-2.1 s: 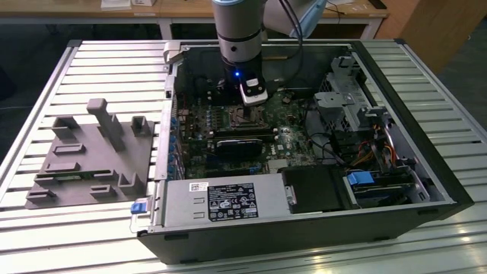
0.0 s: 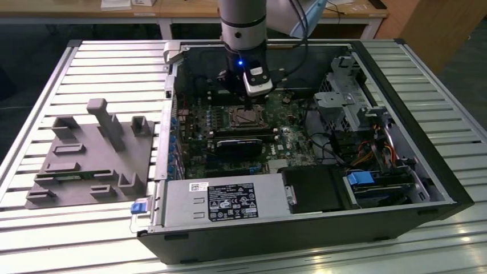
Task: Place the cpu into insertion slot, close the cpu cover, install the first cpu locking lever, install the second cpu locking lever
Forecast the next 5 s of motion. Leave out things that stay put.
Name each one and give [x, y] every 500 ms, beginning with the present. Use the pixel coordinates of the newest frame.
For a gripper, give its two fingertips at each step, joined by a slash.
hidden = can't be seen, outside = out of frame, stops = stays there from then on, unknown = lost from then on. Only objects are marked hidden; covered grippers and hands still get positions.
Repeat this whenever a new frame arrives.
gripper: [249, 111]/[249, 111] [249, 111]/[249, 111] [248, 111]/[248, 111] [249, 112]/[248, 112] [249, 113]/[249, 113] [249, 115]/[249, 115] [249, 115]/[249, 115] [250, 115]/[249, 115] [250, 116]/[250, 116] [250, 119]/[250, 119] [251, 122]/[251, 122]

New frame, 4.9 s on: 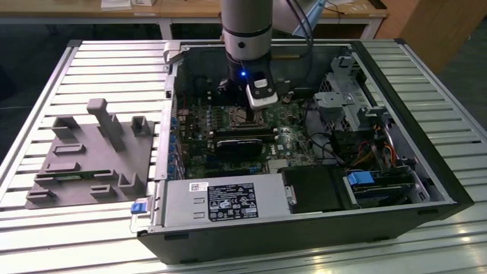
gripper: [251, 121]/[251, 121] [250, 123]/[250, 123] [248, 124]/[248, 124] [246, 124]/[246, 124] [243, 125]/[243, 125] [242, 126]/[241, 126] [241, 126]/[240, 126] stops

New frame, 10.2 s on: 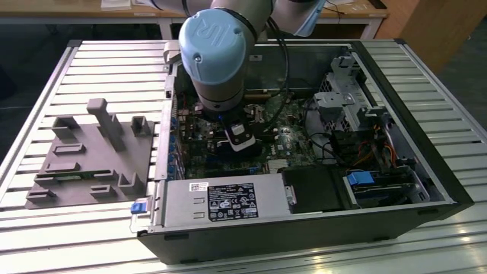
gripper: [228, 128]/[228, 128] [228, 126]/[228, 126] [228, 123]/[228, 123] [229, 122]/[228, 122] [230, 123]/[230, 123] [235, 125]/[235, 125] [240, 125]/[240, 125] [246, 126]/[246, 126] [248, 127]/[248, 127] [248, 123]/[248, 123] [248, 121]/[248, 121]

